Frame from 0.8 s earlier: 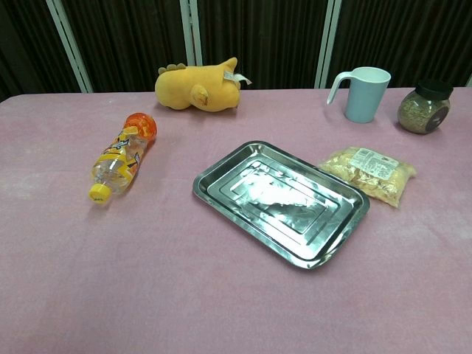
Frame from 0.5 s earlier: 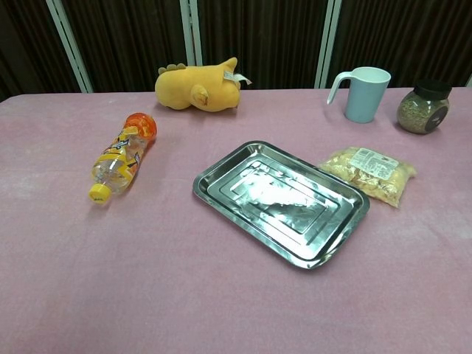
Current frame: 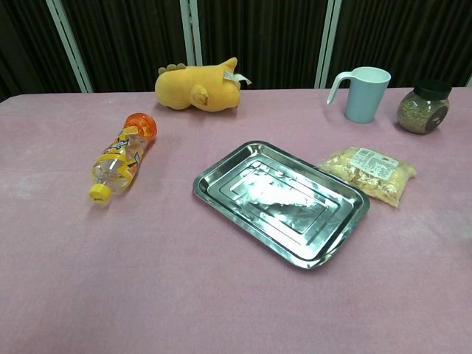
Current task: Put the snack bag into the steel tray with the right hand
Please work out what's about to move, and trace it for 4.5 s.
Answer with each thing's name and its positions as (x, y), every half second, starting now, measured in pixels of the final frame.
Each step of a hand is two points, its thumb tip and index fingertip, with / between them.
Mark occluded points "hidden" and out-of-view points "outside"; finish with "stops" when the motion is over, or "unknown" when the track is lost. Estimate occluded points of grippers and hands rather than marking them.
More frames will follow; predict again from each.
clear snack bag: (368, 174) (368, 174) (368, 174) (368, 173) (369, 168) (342, 157) (291, 189) (271, 217) (283, 222) (288, 226)
steel tray: (281, 202) (281, 202) (281, 202) (282, 203) (282, 203) (276, 209) stops
right robot hand: outside outside (392, 203)/(361, 144) (386, 200)/(360, 146) (383, 184)/(365, 148) (353, 166)/(334, 134) (306, 195)/(275, 148) (294, 209)/(254, 146) outside outside

